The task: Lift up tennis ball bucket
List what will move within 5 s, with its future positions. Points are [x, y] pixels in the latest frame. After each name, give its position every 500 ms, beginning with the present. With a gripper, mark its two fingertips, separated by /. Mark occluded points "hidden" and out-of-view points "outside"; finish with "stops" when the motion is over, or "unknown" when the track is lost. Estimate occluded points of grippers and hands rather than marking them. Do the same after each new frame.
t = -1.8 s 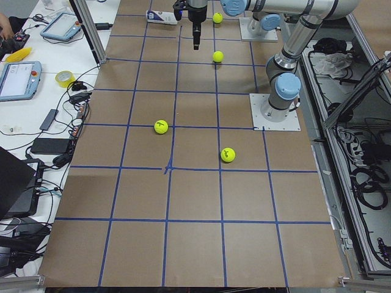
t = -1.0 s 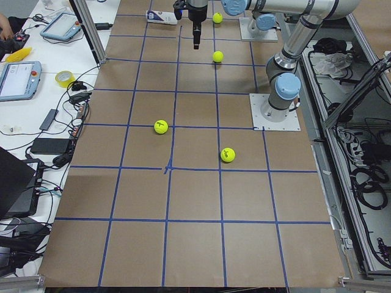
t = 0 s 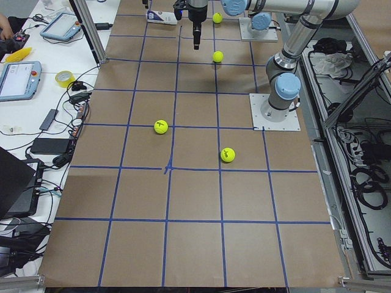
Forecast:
white tennis ball can: [162, 18] [162, 18] [162, 18] [162, 18] [163, 19] [166, 19] [168, 20] [168, 33] [168, 48] [168, 56] [169, 61]
robot's left gripper: [197, 50]/[196, 38] [197, 50]/[196, 38] [196, 50]/[197, 38] [196, 50]/[196, 38] [196, 51]/[197, 38] [196, 50]/[196, 38] [195, 53]/[195, 40] [194, 58]/[193, 45] [195, 60]/[193, 47] [195, 71]/[192, 57] [196, 75]/[193, 61]
robot's right gripper: [148, 8]/[151, 1] [150, 18]/[153, 11] [148, 19]/[152, 12] [147, 20]/[152, 13] [148, 21]/[152, 14] [147, 17]/[150, 11] [154, 26]/[153, 19] [162, 47]/[157, 40] [167, 61]/[157, 57] [172, 70]/[160, 68] [176, 74]/[164, 73]

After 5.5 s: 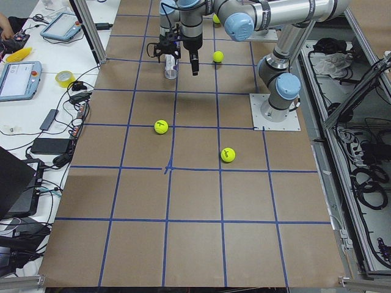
white tennis ball can: [170, 63] [170, 63] [170, 63] [170, 63] [170, 63] [170, 63] [166, 60] [161, 55] [156, 53] [152, 57] [149, 62]
robot's left gripper: [195, 75]/[193, 61] [186, 72]/[184, 58] [175, 67]/[173, 51] [174, 69]/[172, 54] [172, 73]/[171, 58] [172, 73]/[171, 58] [172, 70]/[171, 58] [165, 59]/[164, 56] [153, 46]/[153, 45] [150, 50]/[150, 50] [150, 53]/[150, 52]
robot's right gripper: [176, 64]/[161, 62] [178, 28]/[163, 25] outside outside outside outside stops

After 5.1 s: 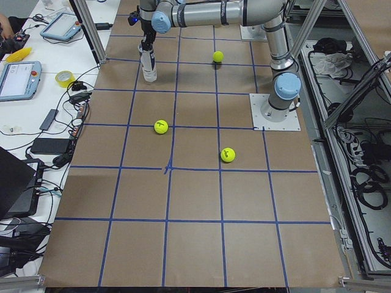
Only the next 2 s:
robot's left gripper: [150, 52]/[150, 52] [153, 53]/[153, 53] [154, 54]/[157, 50] [154, 49]/[161, 39] [157, 37]/[163, 27]

